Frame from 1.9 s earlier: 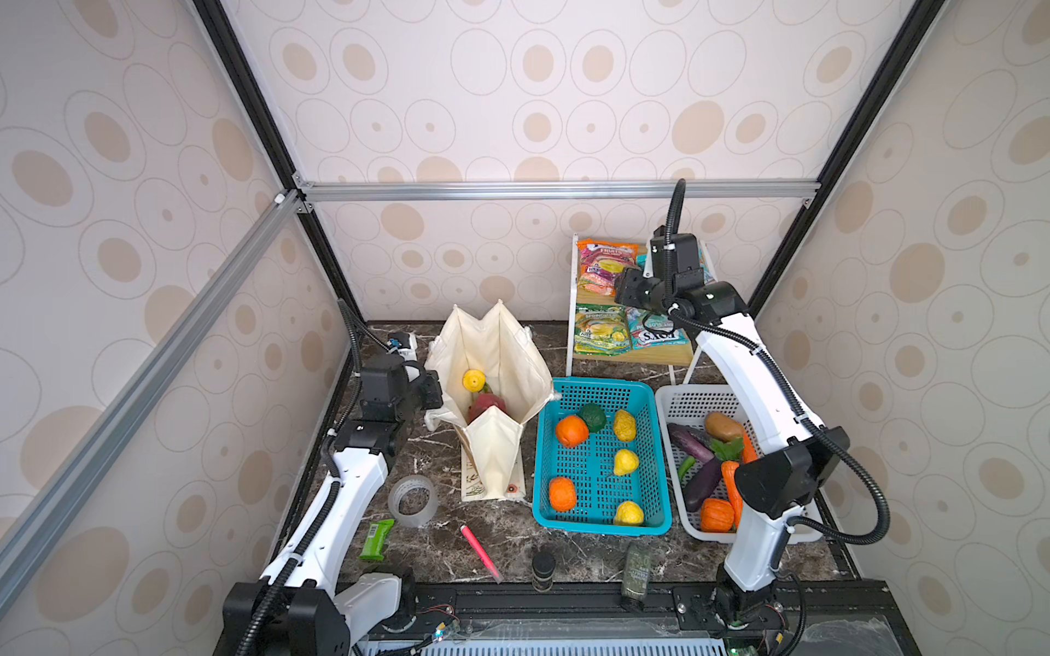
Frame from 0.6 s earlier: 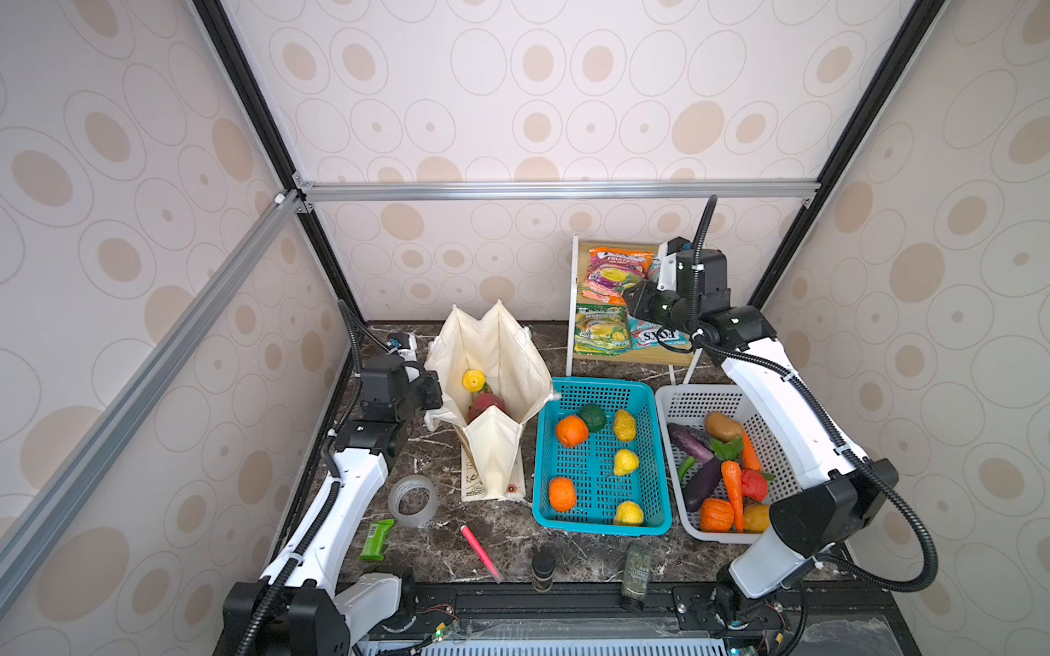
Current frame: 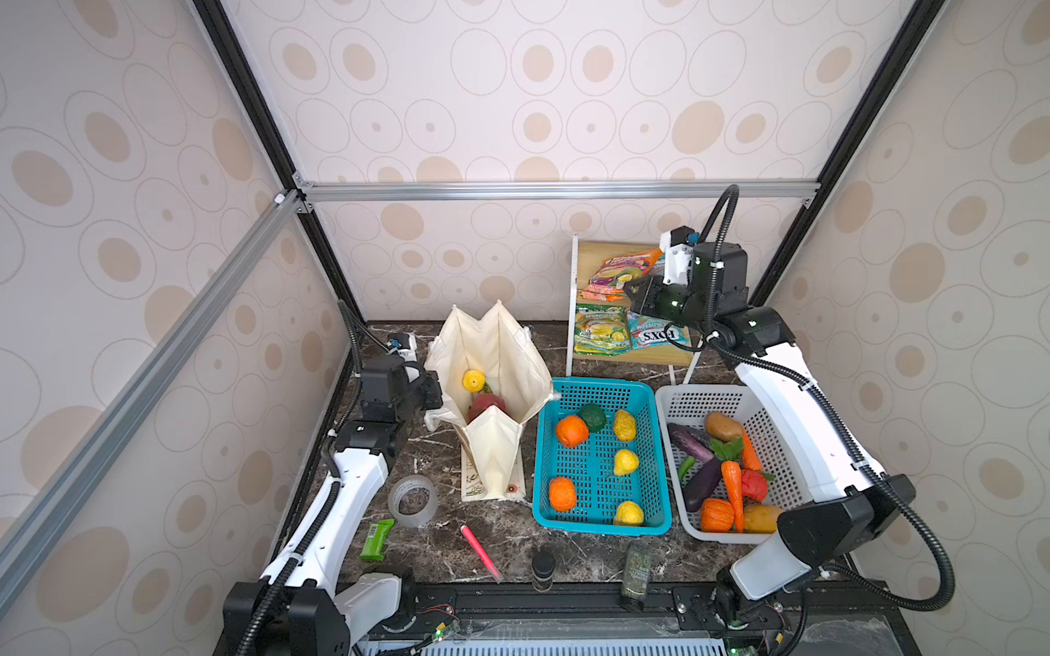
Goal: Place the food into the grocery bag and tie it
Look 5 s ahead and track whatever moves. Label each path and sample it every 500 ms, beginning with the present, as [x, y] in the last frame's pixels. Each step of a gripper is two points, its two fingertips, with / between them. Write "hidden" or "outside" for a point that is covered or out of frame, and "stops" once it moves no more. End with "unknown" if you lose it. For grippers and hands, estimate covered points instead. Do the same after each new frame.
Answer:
orange candy packet: [619, 277] [594, 290] [486, 349] [484, 387] stops
robot's right gripper: [626, 283]/[626, 283] [614, 276]/[614, 276] [499, 323]/[499, 322] [484, 368]/[484, 368] [470, 382]/[506, 362] [598, 272]/[648, 263] [691, 271]/[739, 277] [657, 283]/[693, 292] [639, 278]/[671, 289] [673, 281]/[703, 293] [668, 284]/[685, 292]

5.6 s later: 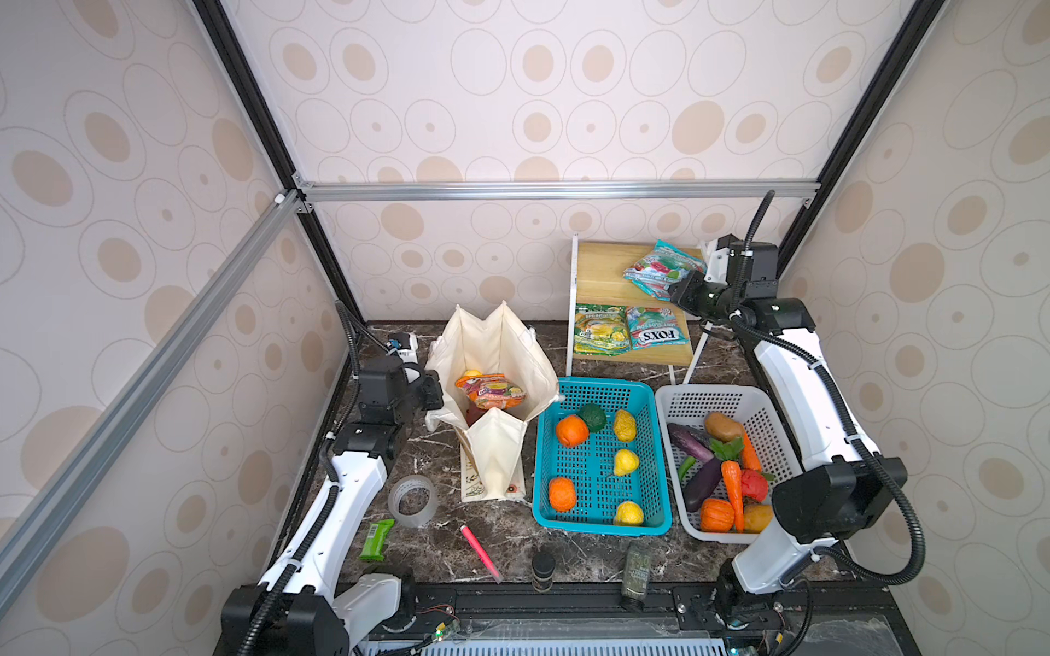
teal candy packet: [663, 271] [633, 284] [549, 325] [498, 389] [489, 400] [495, 395] stops
robot's right gripper: [671, 286]/[671, 286] [648, 276]/[648, 276] [554, 313]/[554, 313] [491, 390]/[491, 390] [480, 413]/[500, 404] [529, 368]/[567, 358] [532, 384]/[533, 384] [527, 380]/[531, 380] [579, 377]/[621, 371] [680, 423]/[723, 441] [711, 451]/[756, 467]

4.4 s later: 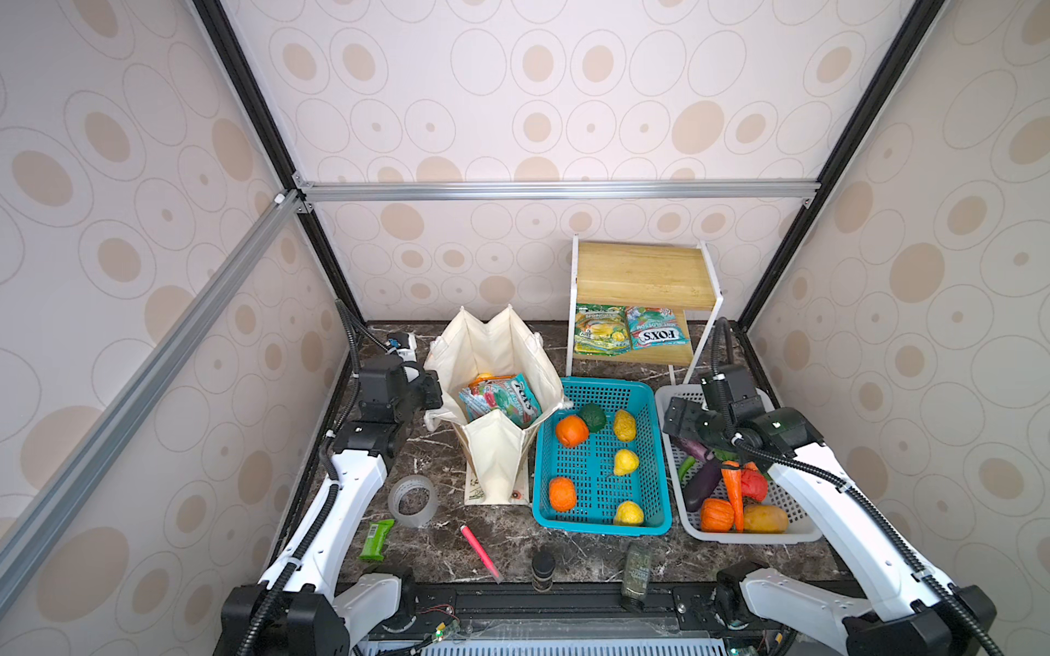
orange toy carrot with green leaves: [732, 482] [732, 482] [732, 482] [732, 483] [730, 480] [726, 472] [724, 469] [724, 469] [717, 449] [702, 407] [609, 348]
robot's right gripper: [665, 413]/[710, 426] [708, 446]/[754, 465] [715, 456]/[745, 465] [716, 458]/[740, 464] [720, 456]/[736, 460] [712, 432]/[729, 437] [707, 436]/[740, 442] [704, 446]/[731, 448] [714, 445]/[729, 447] [702, 383]/[718, 385] [599, 324]/[614, 324]

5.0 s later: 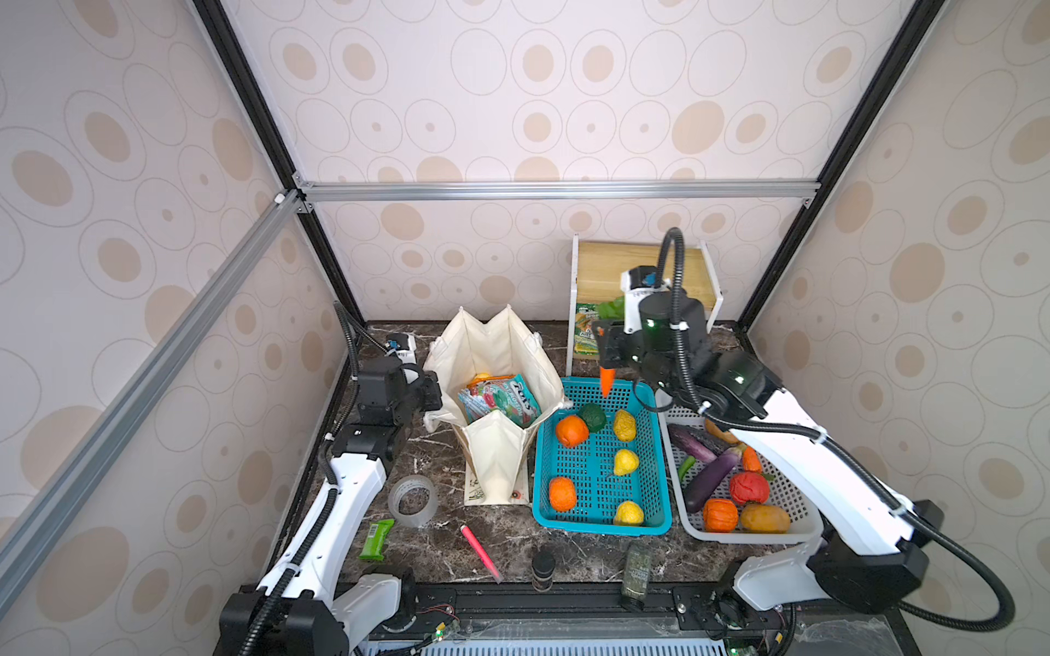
orange toy carrot with green leaves: [609, 348] [505, 365] [504, 401] [511, 415] stops
dark purple toy eggplant: [710, 477] [710, 477] [710, 477] [710, 477] [710, 477] [710, 477] [710, 477] [707, 475] [714, 454] [715, 408] [622, 364]
robot's right gripper: [599, 324]/[613, 324] [472, 329]/[485, 326] [467, 382]/[494, 374] [499, 357]/[547, 341] [642, 396]/[687, 401] [696, 446]/[733, 474] [701, 462]/[724, 489] [698, 468]/[711, 484] [710, 448]/[724, 462] [719, 398]/[734, 409] [605, 358]/[621, 362]

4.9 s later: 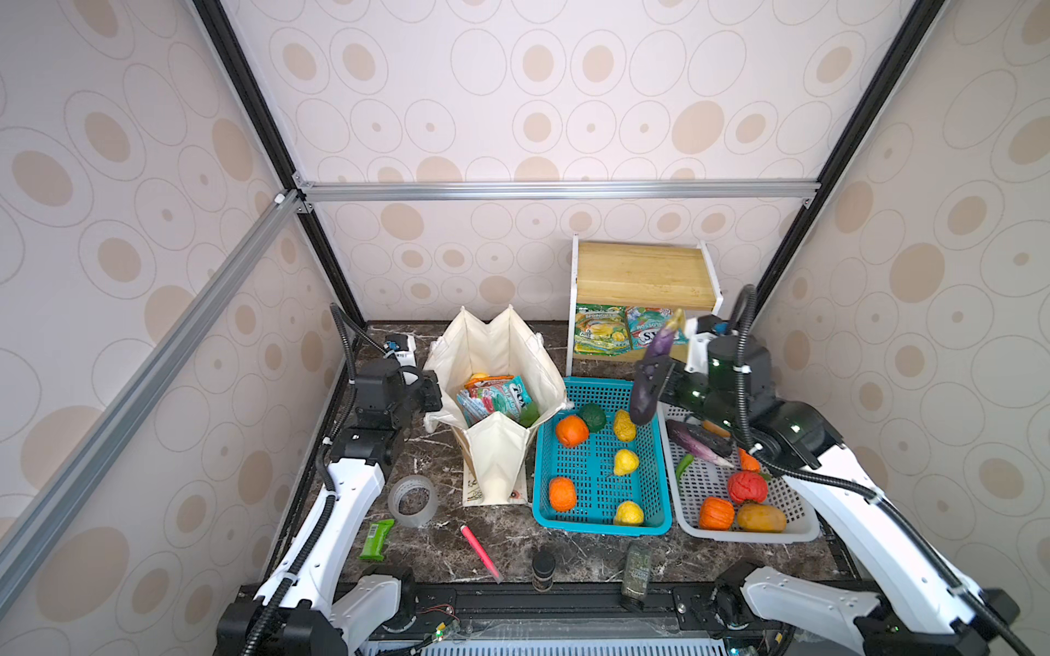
cream cloth grocery bag: [494, 399] [494, 399] [494, 399] [494, 399] [491, 395] [486, 378] [488, 386] stops
orange candy packet: [489, 394] [489, 394] [487, 394] [487, 394] [485, 391] [481, 373] [484, 383] [488, 390] stops
dark purple toy eggplant: [653, 369] [500, 346] [484, 390] [502, 399] [507, 403] [488, 394] [488, 396] [496, 399] stops
yellow toy lemon: [481, 382] [481, 382] hidden hidden [476, 379] [472, 357] [479, 368] [482, 377] stops
robot's left gripper: [430, 373]/[431, 373] [430, 373]/[431, 373] [429, 373]/[430, 373] [429, 373]/[430, 373] [429, 373]/[430, 373] [427, 334]/[429, 334] [445, 356]/[460, 350] [372, 356]/[392, 330] [411, 423]/[409, 390] [457, 402]/[453, 383] [385, 356]/[386, 354]
robot's right gripper: [641, 364]/[656, 370] [485, 346]/[503, 344] [470, 400]/[489, 394] [493, 370]/[537, 358] [541, 378]/[552, 378] [525, 358]/[526, 358] [521, 372]/[522, 372] [534, 373]/[534, 373] [537, 376]/[537, 376] [536, 376]/[537, 376] [525, 371]/[549, 371]

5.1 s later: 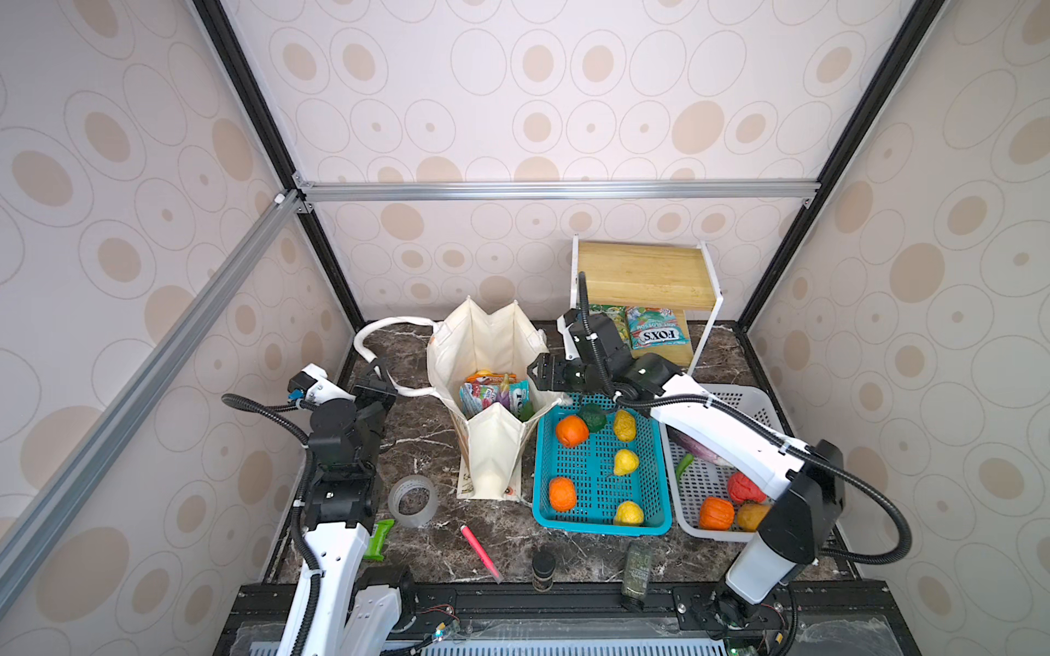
robot's left gripper: [378, 363]/[379, 362] [374, 375]/[375, 374] [377, 379]/[378, 377] [376, 380]/[377, 378] [377, 381]/[377, 380] [397, 345]/[398, 344] [461, 323]/[463, 323] [476, 324]/[482, 323] [466, 326]/[479, 325] [446, 322]/[481, 321] [492, 322]/[496, 322]
robot's right gripper: [528, 368]/[557, 369] [571, 370]/[598, 382] [553, 392]/[567, 406] [530, 397]/[536, 410] [535, 394]/[535, 394] [555, 329]/[556, 329] [488, 365]/[489, 365] [468, 356]/[468, 356] [457, 348]/[458, 348] [456, 347]/[456, 347] [459, 360]/[460, 359]

